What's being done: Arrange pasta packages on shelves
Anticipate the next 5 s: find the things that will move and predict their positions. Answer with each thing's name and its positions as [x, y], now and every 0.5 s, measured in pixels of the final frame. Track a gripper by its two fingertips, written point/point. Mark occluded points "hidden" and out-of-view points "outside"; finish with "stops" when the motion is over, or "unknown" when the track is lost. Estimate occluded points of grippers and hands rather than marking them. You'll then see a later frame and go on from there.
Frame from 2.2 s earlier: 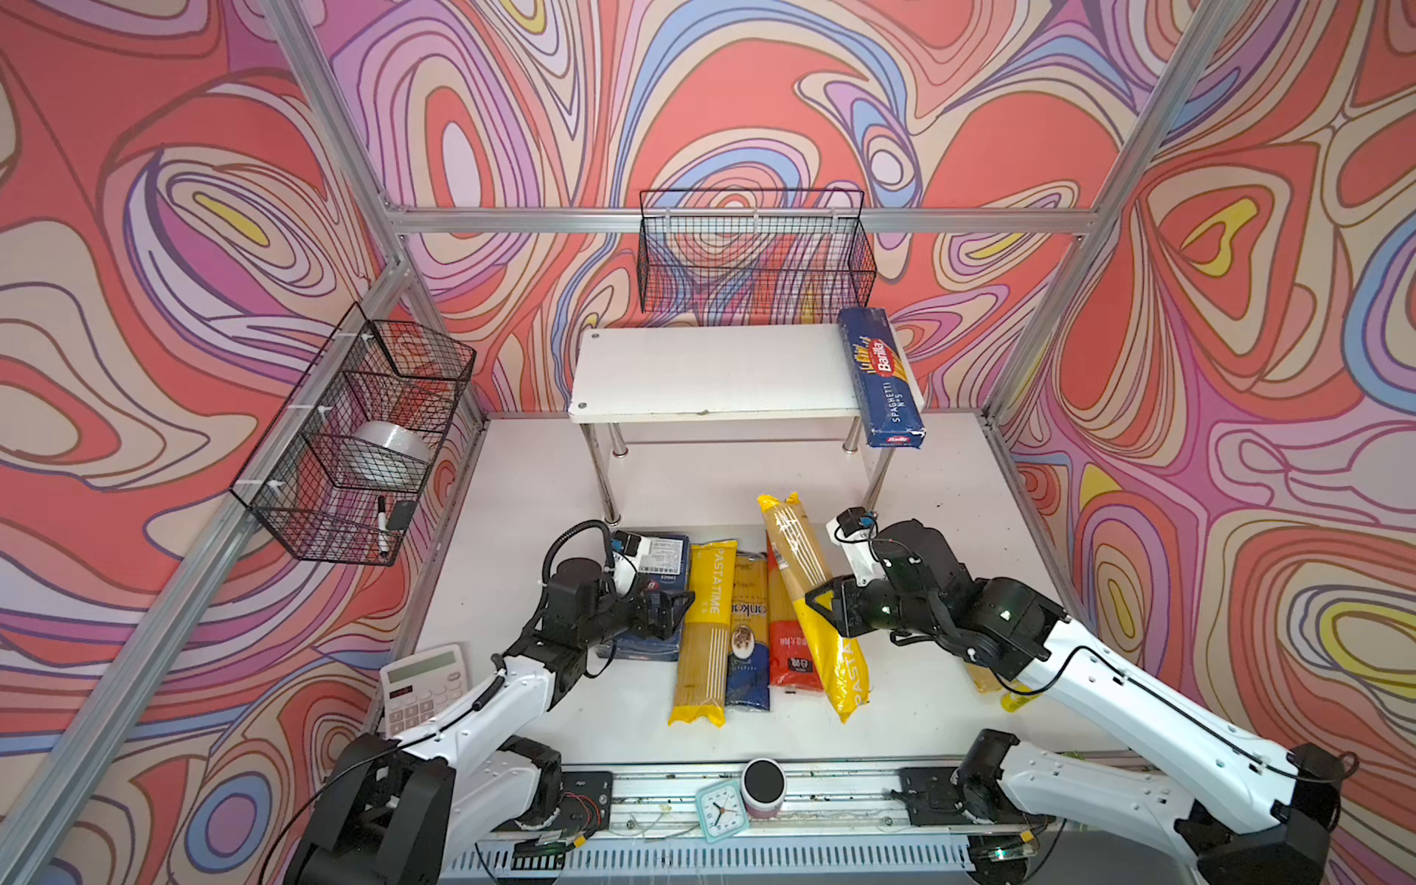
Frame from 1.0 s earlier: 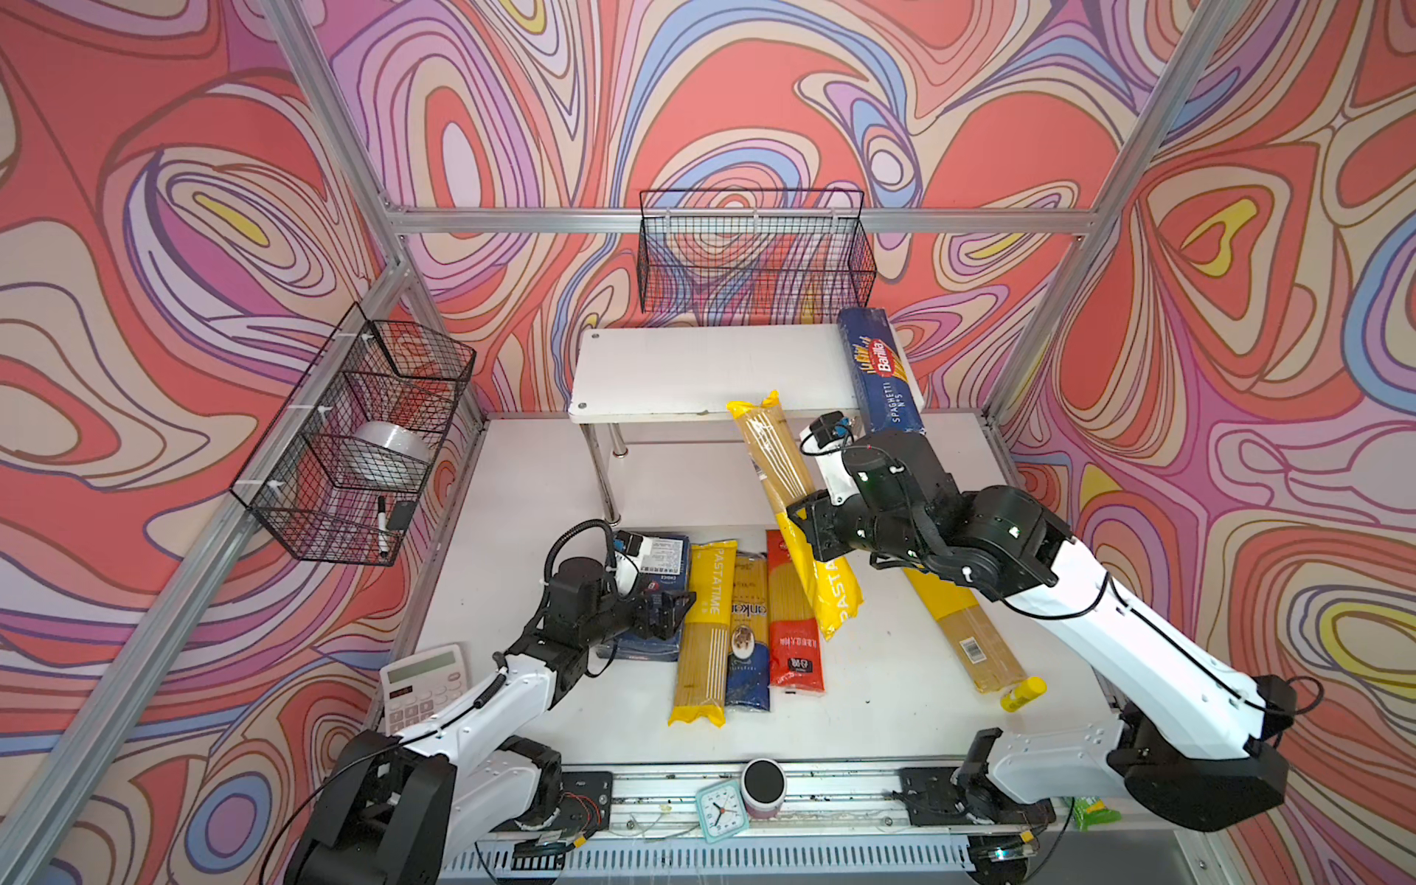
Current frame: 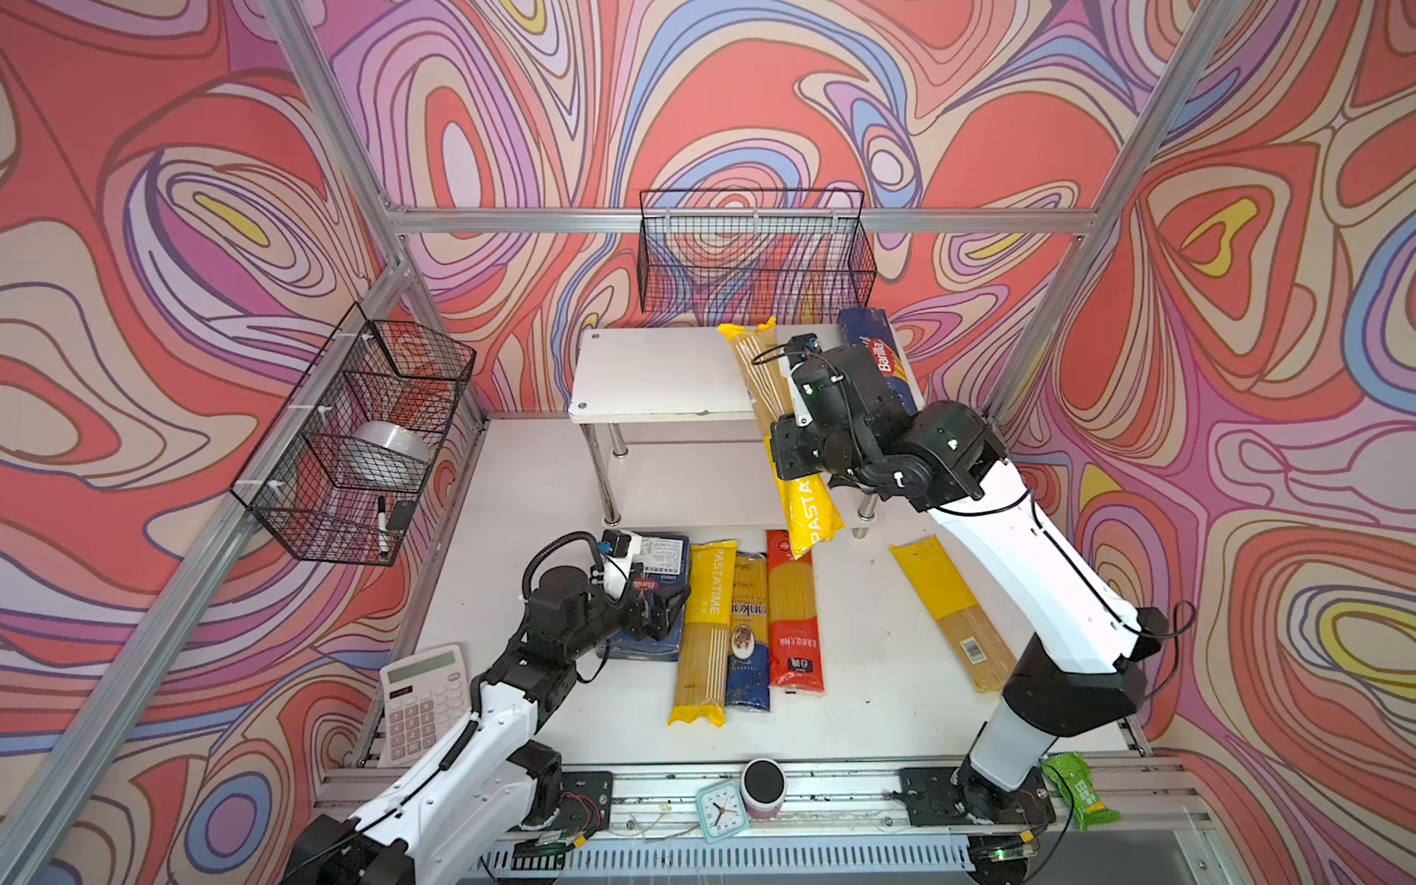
yellow Pastatime spaghetti bag: [781, 436] [809, 401] [813, 378] stops
robot's left gripper: [644, 567]/[688, 590] [636, 566]/[682, 588] [637, 570]/[682, 591] [638, 573]/[683, 593] [638, 572]/[683, 593] [638, 572]/[683, 593] [624, 568]/[673, 588] [619, 569]/[669, 588] [604, 564]/[658, 580] stops
robot's right gripper: [778, 432]/[787, 430] [810, 397]/[819, 396] [807, 377]/[816, 375] [812, 362]/[826, 360] [810, 349]/[831, 347] [800, 373]/[820, 370] [822, 459]/[838, 454] [823, 500]/[839, 495] [803, 478]/[819, 474] [788, 470]/[807, 465] [778, 479]/[797, 473]

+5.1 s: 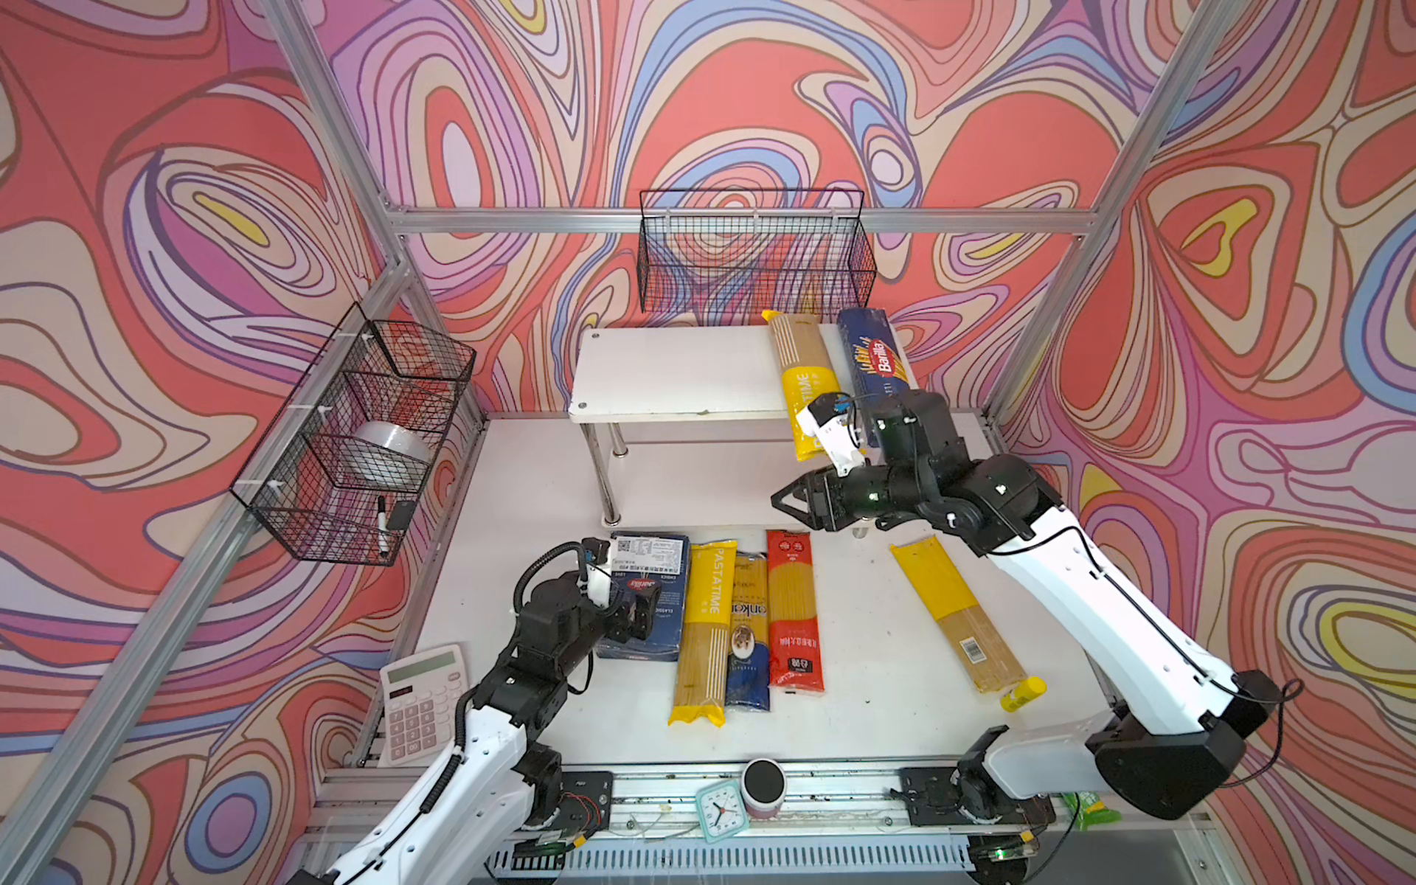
robot's right gripper: [774, 501]/[791, 493] [795, 586]/[811, 574] [829, 613]/[853, 607] [867, 579]/[893, 582] [903, 556]/[930, 564] [924, 542]/[951, 557] [945, 561]/[972, 580] [946, 567]/[972, 587] [932, 568]/[956, 588] [924, 585]/[947, 607] [933, 588]/[959, 612]

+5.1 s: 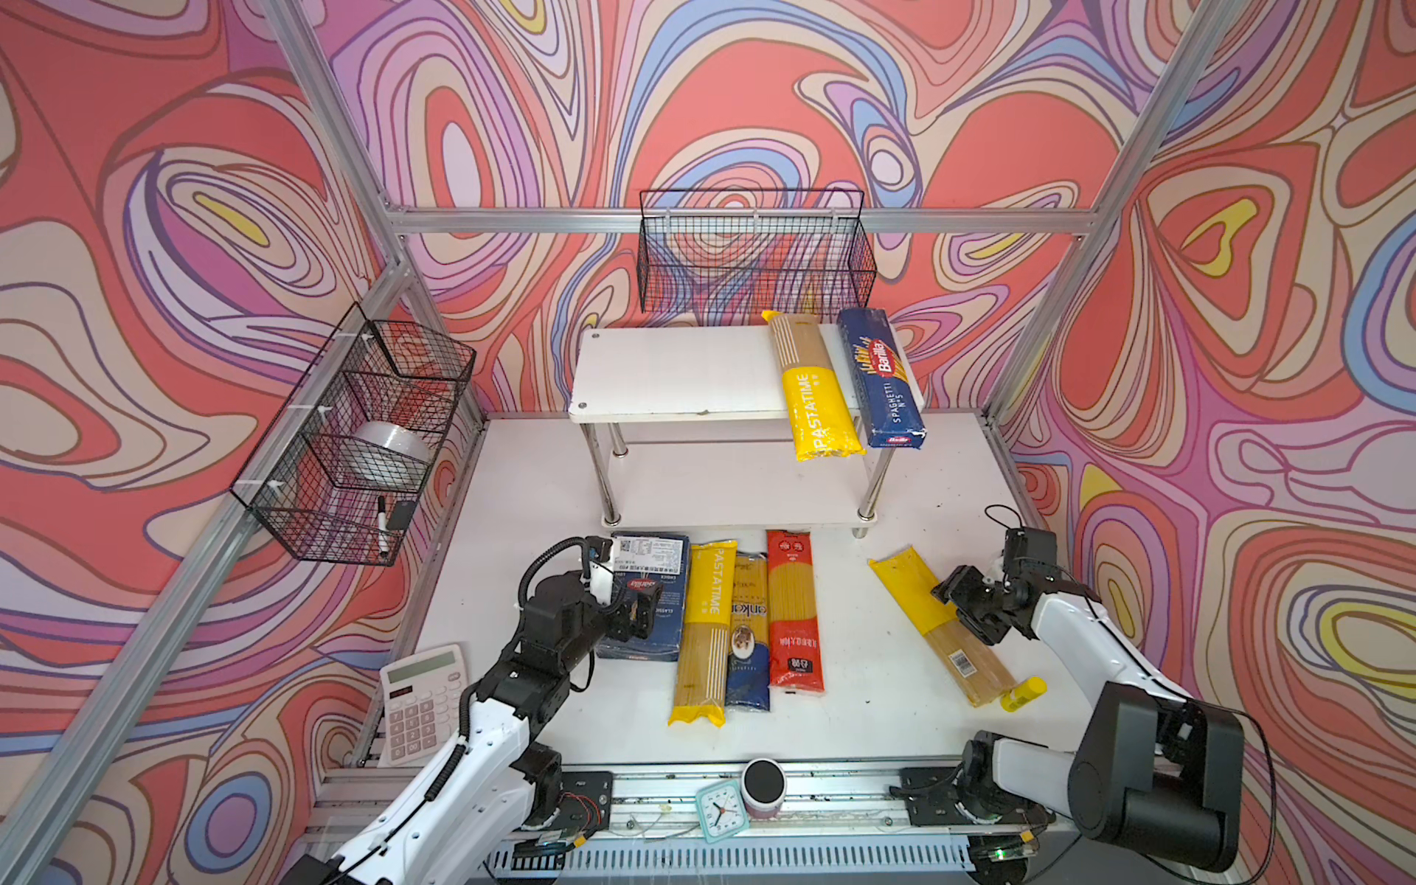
yellow spaghetti bag with barcode: [942, 626] [935, 626] [921, 627] [916, 628] [916, 628] [911, 631] [907, 633] [907, 633] [878, 635] stops
robot's right gripper: [933, 592]/[960, 617] [927, 601]/[954, 625] [894, 603]/[925, 626] [898, 593]/[952, 613] [884, 610]/[936, 630] [870, 618]/[919, 640] [879, 621]/[933, 639] [877, 623]/[931, 639] [861, 631]/[914, 649] [853, 626]/[905, 645] [859, 622]/[902, 639]

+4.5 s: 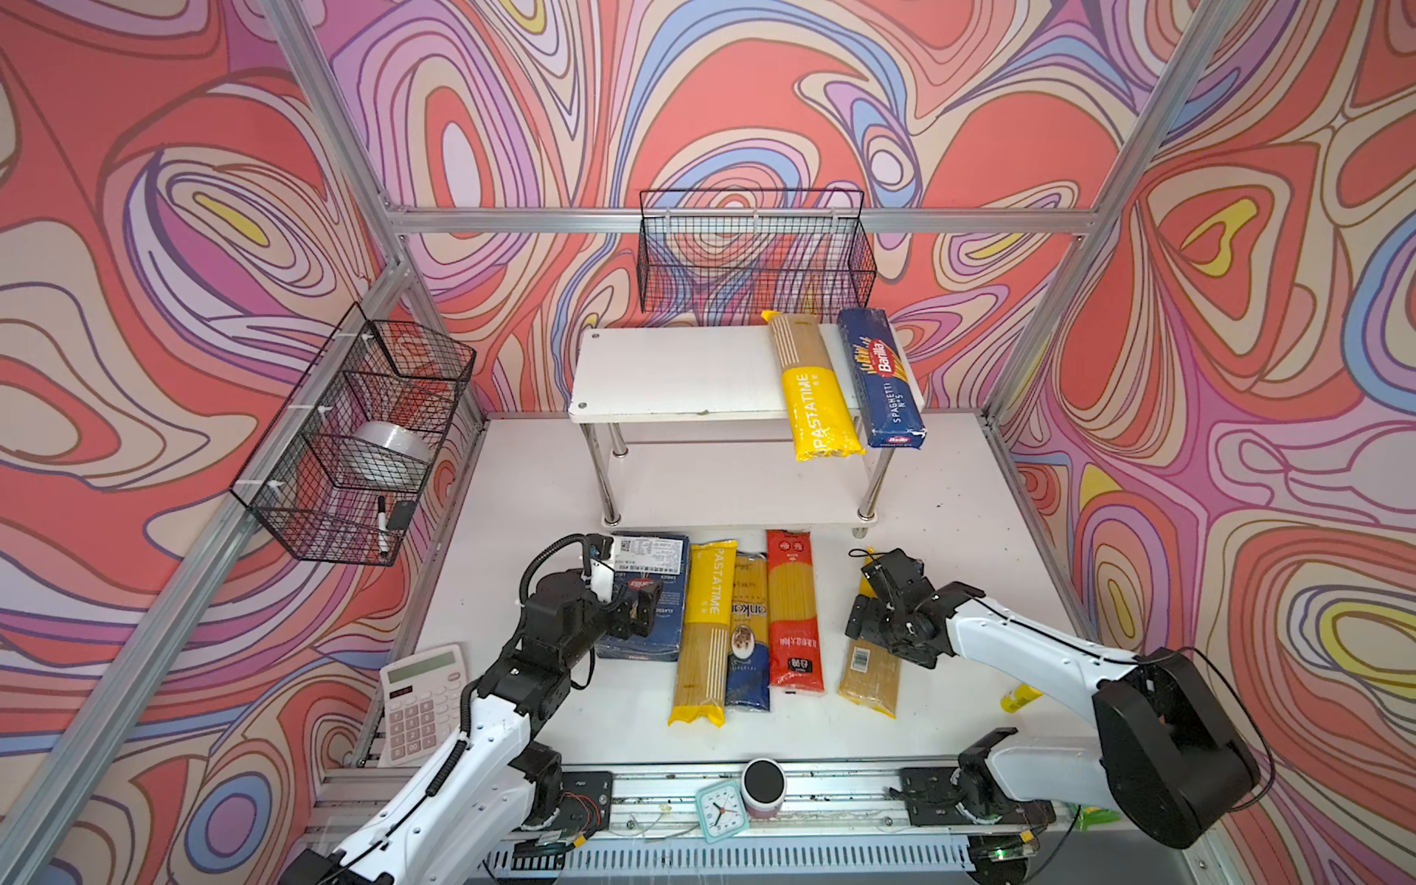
yellow spaghetti bag with barcode: [878, 635] [878, 635] [879, 636] [882, 638] [875, 624] [839, 602] [776, 612] [735, 562] [732, 512] [729, 462] [734, 429]
robot's right gripper: [853, 626]/[905, 645] [859, 622]/[902, 639] [871, 628]/[891, 636] [877, 639]/[891, 644] [865, 618]/[877, 622] [839, 590]/[850, 591] [762, 617]/[773, 613] [730, 561]/[741, 556] [719, 505]/[732, 499] [714, 462]/[728, 456] [738, 430]/[751, 426]

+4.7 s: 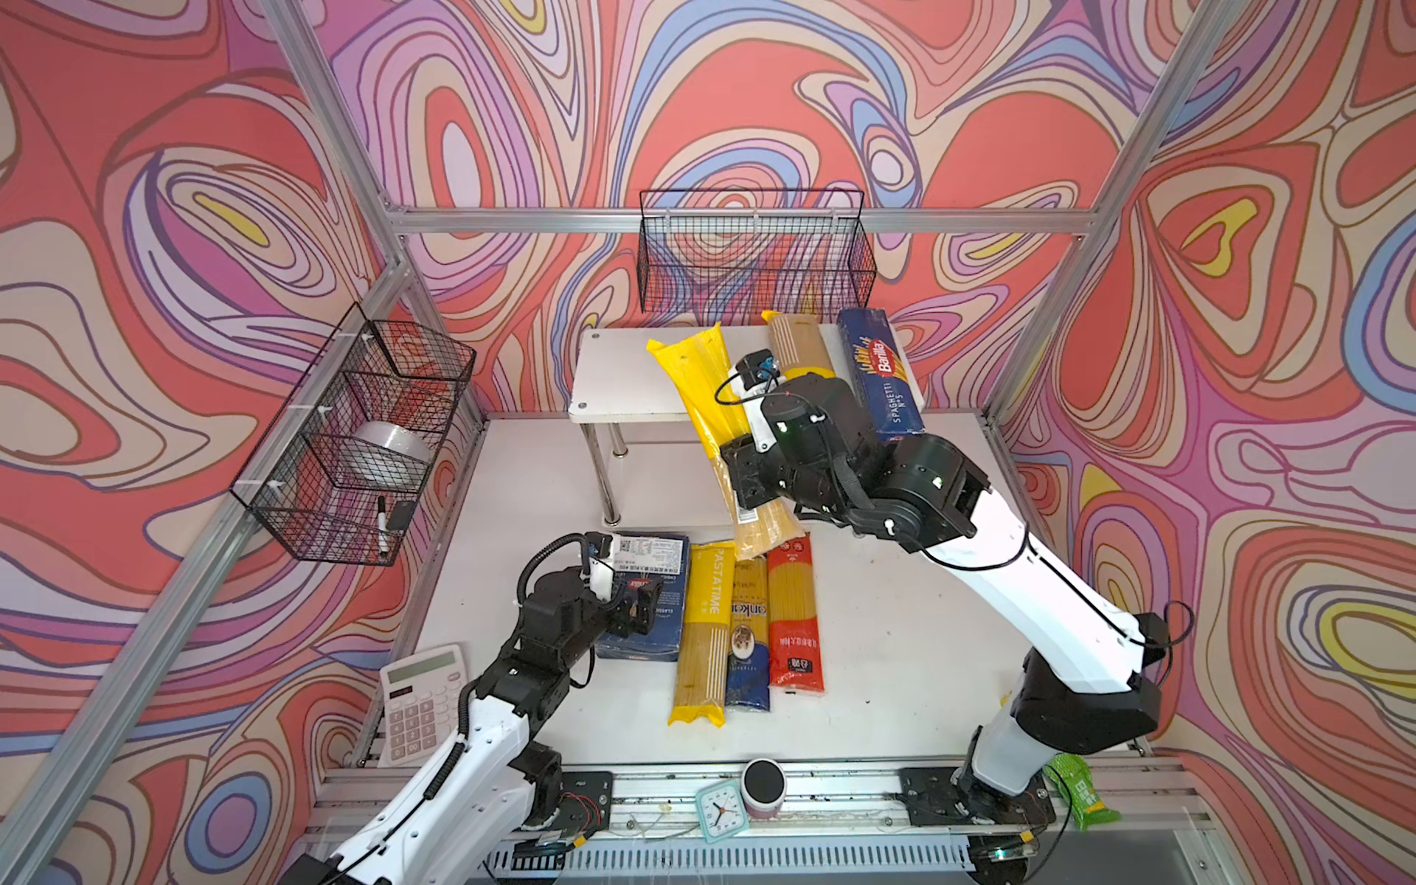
yellow spaghetti bag with barcode: [728, 442] [738, 419] [748, 396] [751, 371] [754, 361] [756, 370] [752, 377] stops
robot's right gripper: [726, 447]/[739, 441] [735, 419]/[749, 415] [746, 402]/[758, 400] [754, 374]/[768, 373] [748, 356]/[761, 356] [746, 359]/[770, 359] [749, 340]/[780, 341] [751, 466]/[772, 455] [754, 497]/[776, 485] [742, 472]/[764, 462] [739, 489]/[759, 478]

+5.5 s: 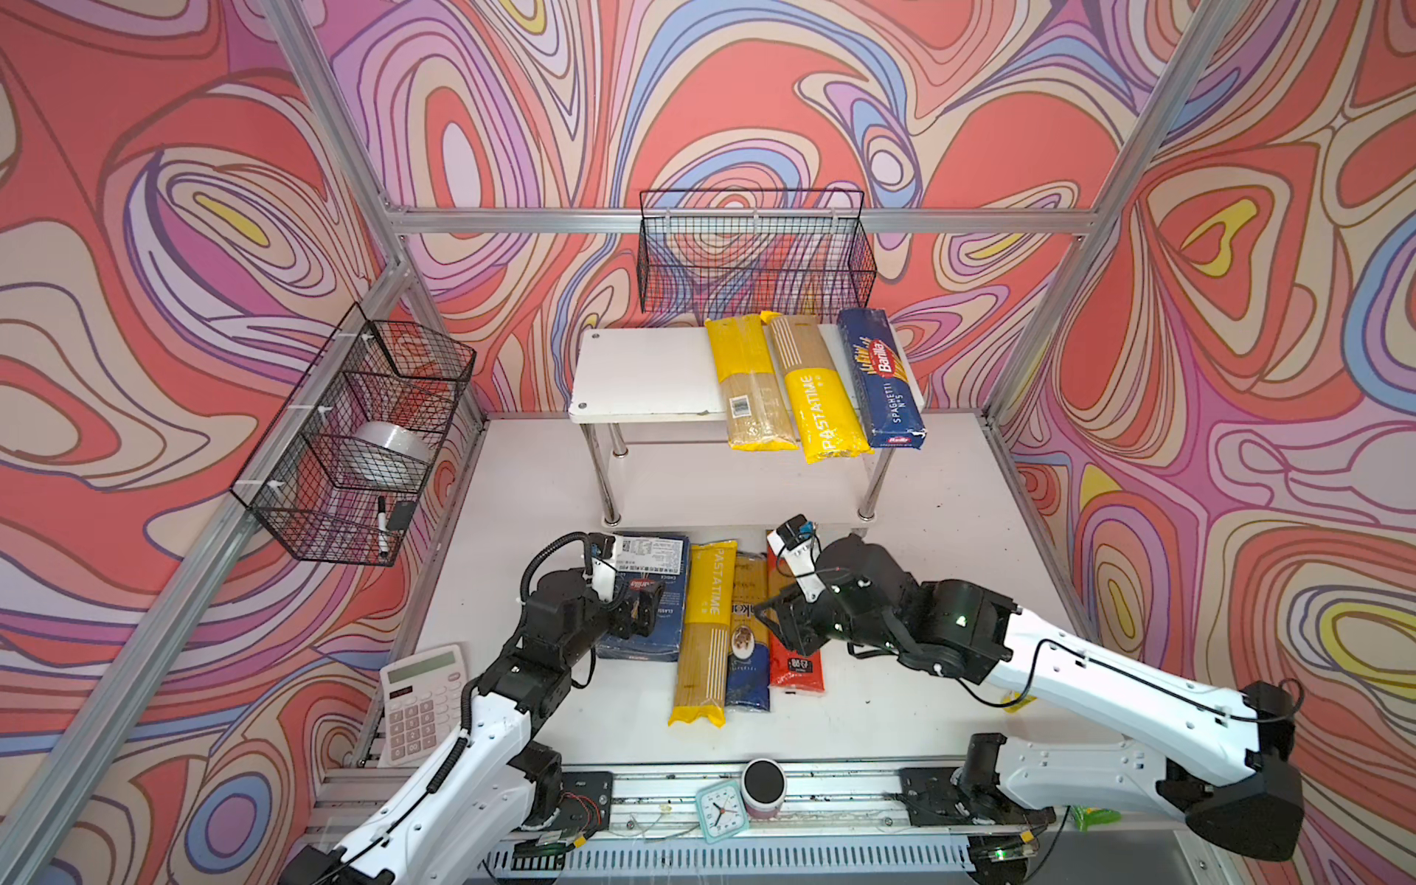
robot's right gripper: [756, 611]/[780, 595] [803, 648]/[832, 642] [786, 649]/[818, 642] [781, 658]/[814, 651] [777, 641]/[814, 637] [771, 641]/[810, 636] [781, 650]/[819, 646] [803, 646]/[841, 644] [788, 646]/[827, 639] [780, 632]/[819, 625] [788, 637]/[828, 634]

